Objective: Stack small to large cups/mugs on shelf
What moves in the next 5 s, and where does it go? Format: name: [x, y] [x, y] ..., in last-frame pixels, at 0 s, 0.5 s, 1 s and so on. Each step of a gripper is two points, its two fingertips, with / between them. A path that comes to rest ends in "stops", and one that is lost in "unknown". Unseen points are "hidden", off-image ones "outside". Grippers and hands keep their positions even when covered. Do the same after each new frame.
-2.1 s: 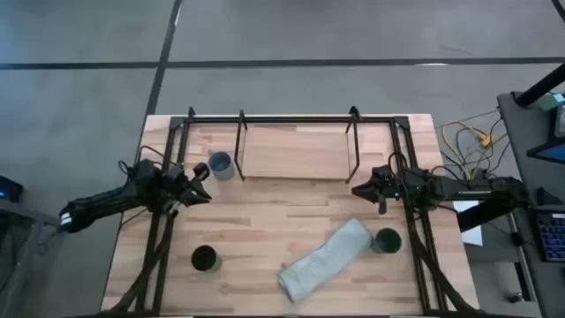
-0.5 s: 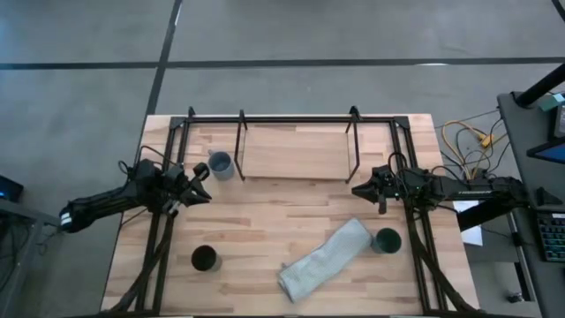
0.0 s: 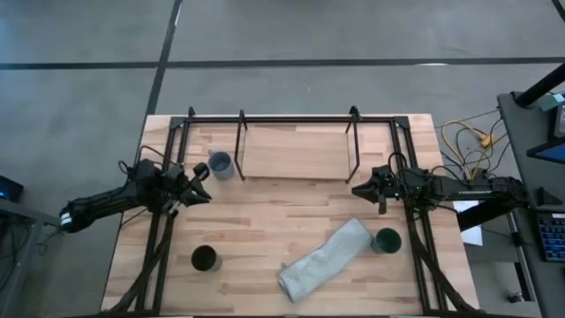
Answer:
robot's left gripper: [212, 199]/[211, 200] [212, 199]/[211, 200] [218, 178]/[218, 180] [221, 170]/[220, 172] [226, 156]/[227, 157] [227, 160]/[228, 161] [221, 165]/[222, 167] [213, 163]/[214, 169] [226, 163]/[227, 170] [225, 164]/[227, 171] [220, 160]/[222, 167]
robot's right gripper: [352, 192]/[351, 190] [352, 192]/[351, 190] [353, 184]/[352, 183] [355, 179]/[354, 178] stops

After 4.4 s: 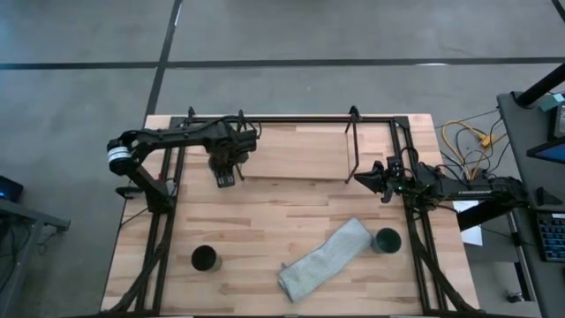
blue-grey mug: [221, 165] [221, 165] [221, 165] [221, 165] [221, 165] [221, 165] [221, 165] [221, 165] [221, 165] [222, 162] [221, 153]
robot's left gripper: [224, 166]/[225, 173] [222, 161]/[224, 168] [213, 164]/[216, 170] [219, 167]/[223, 173] [214, 162]/[218, 168] [208, 161]/[213, 166] [213, 161]/[216, 167] [213, 161]/[214, 168] [215, 162]/[216, 168] stops

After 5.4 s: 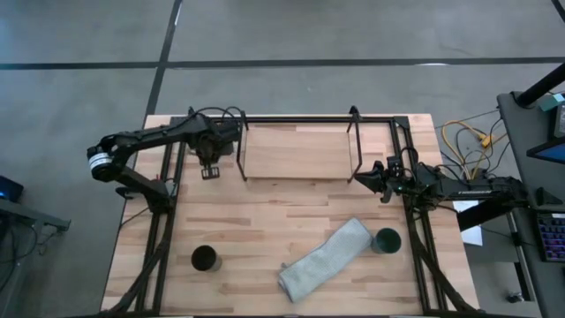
blue-grey mug: [221, 145] [231, 126] [242, 107] [256, 103] [268, 124] [269, 136] [265, 140] [262, 143] [258, 147] stops
robot's left gripper: [212, 157]/[212, 157] [215, 130]/[215, 130] [234, 104]/[234, 104] [254, 113]/[254, 113] [266, 131]/[266, 131] [265, 145]/[265, 145] [266, 149]/[266, 149] [267, 153]/[267, 153] [264, 157]/[264, 157] stops

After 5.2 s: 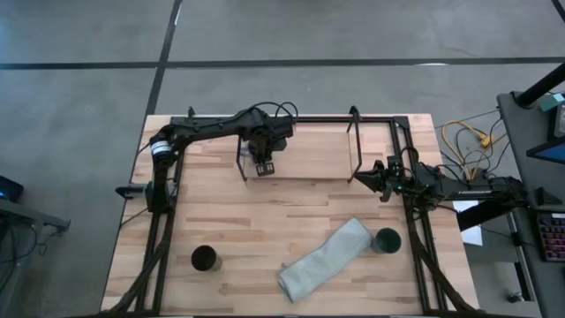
robot's left gripper: [264, 157]/[265, 158] [268, 155]/[269, 158] [273, 153]/[274, 156] [274, 152]/[275, 155] [275, 151]/[276, 154] [267, 150]/[268, 153] [267, 145]/[268, 148] [250, 149]/[251, 153] stops
robot's right gripper: [355, 175]/[354, 174] [355, 175]/[354, 174] [355, 175]/[354, 174] [355, 175]/[354, 174] [355, 175]/[354, 174] [355, 175]/[354, 174] [366, 165]/[365, 163] [373, 162]/[373, 160] [386, 193]/[387, 191] [393, 215]/[394, 213] [400, 225]/[402, 222]

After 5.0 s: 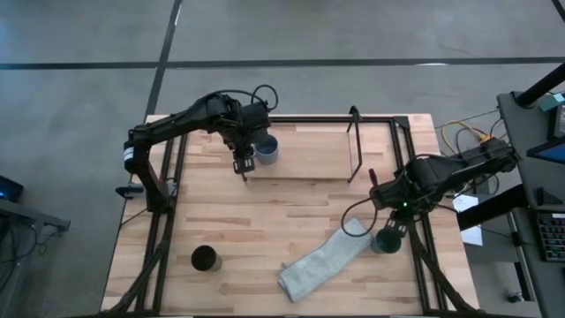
dark green cup: [386, 241] [386, 241] [386, 241] [386, 241] [386, 241] [383, 240] [370, 232] [352, 191] [335, 149] [324, 143] [314, 137]
robot's right gripper: [400, 225]/[402, 222] [403, 229]/[405, 224] [392, 233]/[396, 227] [390, 235]/[394, 229] [392, 234]/[395, 229] [392, 232]/[392, 232] [376, 229]/[376, 229] [355, 183]/[355, 183] [351, 145]/[351, 145] [340, 126]/[340, 126] [325, 122]/[325, 122]

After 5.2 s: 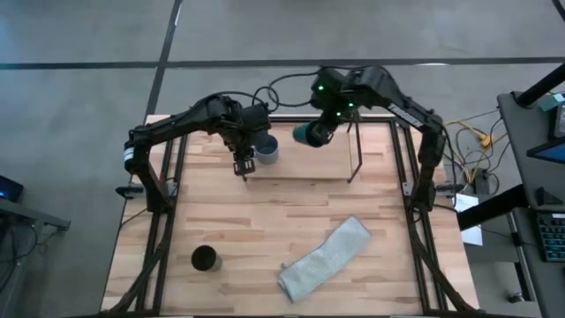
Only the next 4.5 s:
dark green cup: [310, 134] [303, 146] [303, 146] [304, 146] [304, 148] stops
robot's left gripper: [250, 151]/[250, 155] [250, 151]/[250, 154] [252, 150]/[252, 153] [254, 149]/[255, 153] [255, 149]/[256, 152] [256, 149]/[256, 152] [256, 149]/[256, 152] [257, 148]/[257, 152] [256, 149]/[256, 152] [249, 168]/[250, 171]
robot's right gripper: [321, 127]/[321, 127] [310, 143]/[310, 143] [312, 139]/[312, 139] [311, 141]/[311, 141] [311, 142]/[311, 142] [309, 143]/[310, 142] [305, 141]/[307, 140] [306, 134]/[307, 133] [311, 130]/[312, 129] [319, 133]/[320, 132]

